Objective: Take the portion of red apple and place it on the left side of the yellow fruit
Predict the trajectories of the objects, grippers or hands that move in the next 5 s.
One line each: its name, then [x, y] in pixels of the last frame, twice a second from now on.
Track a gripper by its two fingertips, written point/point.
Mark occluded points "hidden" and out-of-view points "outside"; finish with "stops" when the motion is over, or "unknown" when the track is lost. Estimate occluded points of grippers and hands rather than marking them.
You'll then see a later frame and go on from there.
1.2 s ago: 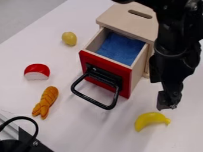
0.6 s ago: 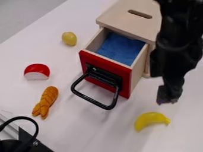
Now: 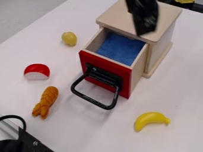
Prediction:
red and white apple slice: [37, 72] [37, 72] [37, 72] [37, 72] [37, 72] [37, 72] [37, 73] [35, 66] [26, 34] [27, 37] [29, 39]
black robot gripper: [147, 34]/[146, 30] [87, 16]/[86, 13] [49, 32]/[48, 28] [31, 54]/[31, 50] [29, 68]/[29, 63] [34, 74]/[34, 66] [40, 81]/[39, 70] [40, 74]/[39, 65] [32, 41]/[30, 33] [35, 42]/[31, 35] [38, 44]/[31, 37]

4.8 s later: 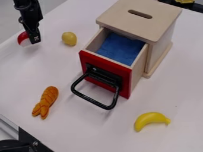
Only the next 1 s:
black robot gripper: [36, 43]/[31, 36] [39, 47]/[31, 37] [38, 40]/[31, 32]

